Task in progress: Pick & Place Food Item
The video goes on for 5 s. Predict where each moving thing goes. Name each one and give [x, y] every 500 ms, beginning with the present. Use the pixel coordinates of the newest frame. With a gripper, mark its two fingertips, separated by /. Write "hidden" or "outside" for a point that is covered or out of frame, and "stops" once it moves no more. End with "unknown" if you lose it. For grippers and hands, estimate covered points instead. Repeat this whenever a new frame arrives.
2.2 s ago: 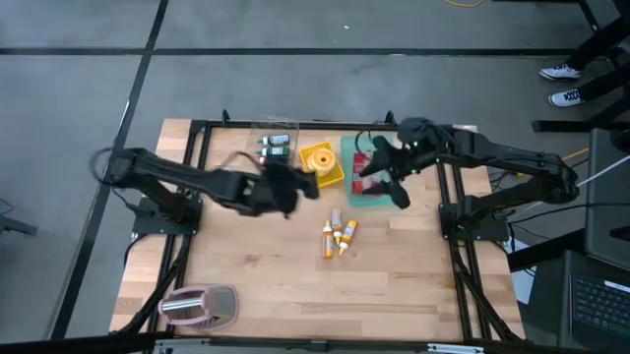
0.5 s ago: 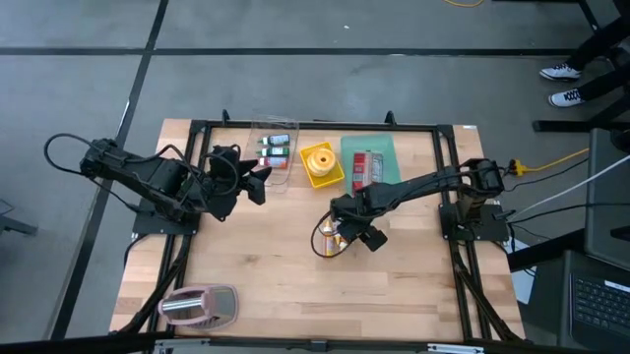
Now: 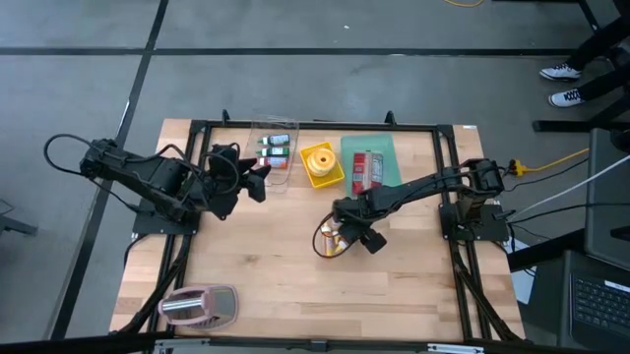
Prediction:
yellow glue bottle: [346, 239] [338, 245] [319, 244] [298, 202] [297, 198] [296, 199] [294, 198] stops
robot's left gripper: [258, 160]/[271, 166] [257, 160]/[269, 165] [256, 158]/[269, 164] [260, 169]/[272, 178] [265, 176]/[273, 191] [285, 184]/[288, 201] [292, 192]/[294, 208] [285, 187]/[288, 203] [285, 189]/[287, 202] stops
robot's right gripper: [358, 240]/[349, 230] [353, 244]/[351, 240] [332, 252]/[330, 248] [303, 205]/[302, 201] [303, 204]/[302, 200] [301, 206]/[300, 201] [299, 204]/[299, 200] [300, 205]/[299, 201] [300, 205]/[299, 201] [300, 206]/[299, 203] [303, 206]/[301, 194]

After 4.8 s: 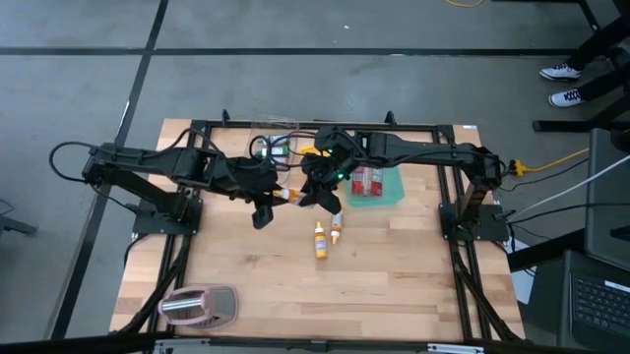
yellow glue bottle: [293, 198] [285, 199] [276, 182] [274, 172] [275, 166] [270, 162] [270, 165] [269, 167] [264, 174] [262, 178] hidden
robot's left gripper: [285, 191]/[287, 199] [272, 196]/[274, 203] [257, 181]/[260, 188] [260, 169]/[263, 175] [266, 170]/[268, 174] [258, 163]/[261, 167] [253, 169]/[255, 173] [257, 170]/[259, 174] [255, 162]/[259, 168] [288, 143]/[290, 148] [299, 189]/[307, 191]
robot's right gripper: [301, 208]/[299, 201] [312, 180]/[310, 164] [329, 149]/[329, 136] [331, 156]/[331, 142] [332, 159]/[331, 145] [327, 142]/[330, 129] [326, 139]/[330, 127] [326, 140]/[330, 128] [326, 139]/[330, 127] [326, 134]/[330, 121] [331, 115]/[338, 102]

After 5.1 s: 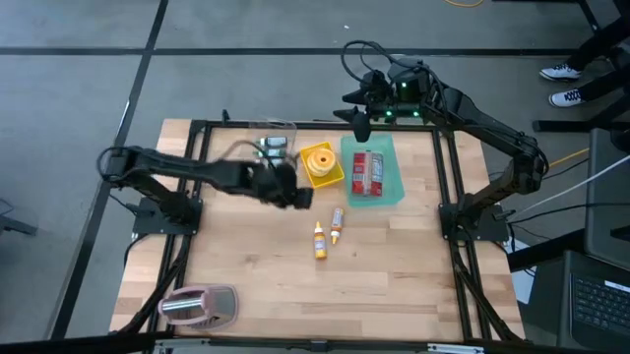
yellow glue bottle: [320, 242] [320, 242] [320, 242] [320, 242] [322, 238] [332, 217] hidden [276, 158] [272, 163] [267, 169] [264, 173]
robot's left gripper: [301, 200]/[310, 201] [314, 230]/[324, 229] [314, 225]/[324, 224] [316, 231]/[326, 230] [317, 233]/[324, 233] [333, 215]/[339, 215] [292, 153]/[298, 152] [266, 154]/[270, 150] [256, 147]/[259, 142] [252, 150]/[255, 145] [252, 151]/[256, 145]
robot's right gripper: [333, 114]/[340, 100] [337, 129]/[339, 114] stops

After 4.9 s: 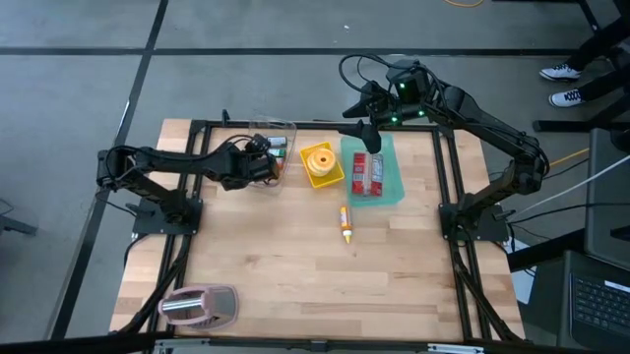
yellow glue bottle: [345, 223] [345, 223] [345, 223] [345, 223] [345, 223] [345, 223] [344, 223] [341, 223] [336, 223] [295, 177] [308, 131]
robot's left gripper: [250, 152]/[255, 146] [259, 147]/[263, 140] [295, 140]/[302, 145] [273, 137]/[277, 145] [265, 144]/[267, 153] [266, 149]/[267, 159] [266, 150]/[267, 159] [266, 150]/[267, 159] [265, 149]/[267, 158] [263, 142]/[267, 150] [262, 120]/[267, 128]
robot's right gripper: [339, 132]/[341, 118] [339, 132]/[341, 118] [334, 125]/[335, 110] [335, 162]/[345, 154] [346, 206]/[361, 202] [345, 213]/[360, 214] [339, 216]/[353, 217] [335, 219]/[347, 219] [334, 217]/[338, 217] [295, 173]/[298, 174] [311, 125]/[313, 126]

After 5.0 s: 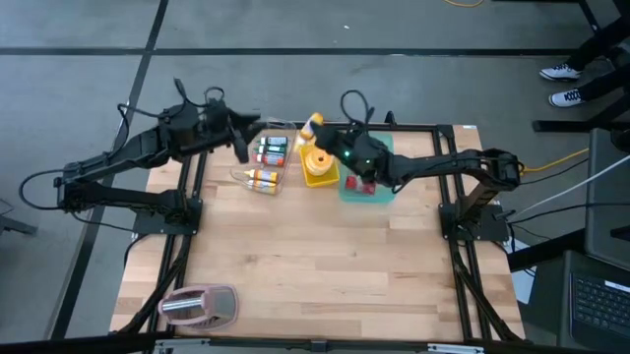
yellow glue bottle: [308, 131] [316, 103] [321, 82] [320, 82] [318, 82] [318, 83] [318, 83] [317, 84] [316, 85] [315, 85] [290, 103]
robot's left gripper: [262, 120]/[267, 128] [285, 109]/[290, 119] [296, 95]/[302, 105] [297, 92]/[303, 103] [307, 95]/[314, 109] [304, 91]/[313, 108] [303, 90]/[311, 104] [304, 91]/[311, 104] [304, 92]/[311, 104] [303, 91]/[308, 99] [281, 88]/[286, 96]
robot's right gripper: [311, 125]/[313, 126] [329, 93]/[329, 94] [326, 76]/[327, 77] [325, 75]/[326, 75] [324, 75]/[324, 76] [323, 76]/[323, 77] [322, 77]/[323, 77] [322, 77]/[322, 77] [322, 77]/[322, 78] [320, 79]/[320, 79] [335, 62]/[337, 62]

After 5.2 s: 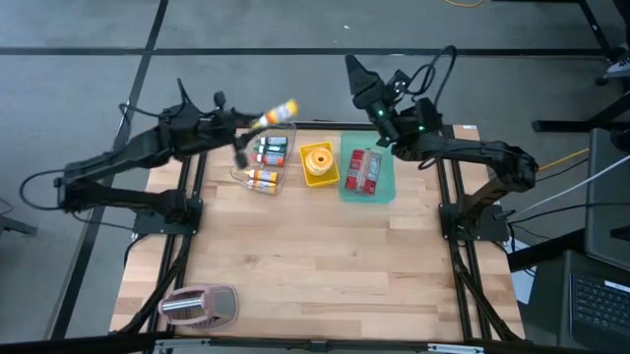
yellow glue bottle: [275, 115] [260, 148] [262, 150] [266, 156] [269, 159] [270, 160] [270, 160] [263, 165] stops
robot's left gripper: [266, 112]/[269, 121] [246, 146]/[247, 152] [251, 148]/[251, 153] [253, 149]/[253, 154] [257, 152]/[258, 155] [260, 154]/[261, 157] [261, 155]/[261, 158] [260, 153]/[261, 159] [265, 154]/[265, 158] [275, 84]/[271, 94] [140, 59]/[147, 74]
robot's right gripper: [347, 55]/[348, 54] [347, 56]/[347, 54] [343, 62]/[341, 59] [342, 64]/[339, 61] [337, 68]/[335, 65] [337, 68]/[334, 65] [337, 68]/[334, 65] [337, 69]/[333, 66] [335, 72]/[332, 68] [332, 93]/[325, 79] [347, 121]/[339, 99]

